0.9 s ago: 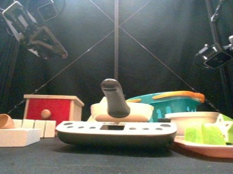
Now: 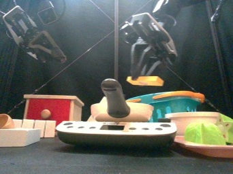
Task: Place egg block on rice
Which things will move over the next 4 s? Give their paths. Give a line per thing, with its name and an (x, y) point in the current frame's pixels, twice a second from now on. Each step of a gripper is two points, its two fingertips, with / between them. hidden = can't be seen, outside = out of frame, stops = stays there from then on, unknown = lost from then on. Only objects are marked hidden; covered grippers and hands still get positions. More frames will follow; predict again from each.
yellow egg block: (145, 81) (127, 92) (128, 102) (124, 105) (123, 106) hidden hidden hidden hidden
right gripper: (134, 79)/(143, 79) (116, 90)/(126, 89) (117, 100)/(125, 100) (115, 103)/(123, 102) (115, 104)/(122, 103) (115, 106)/(123, 105) (115, 108)/(124, 106) (114, 106)/(125, 105) (113, 105)/(126, 104)

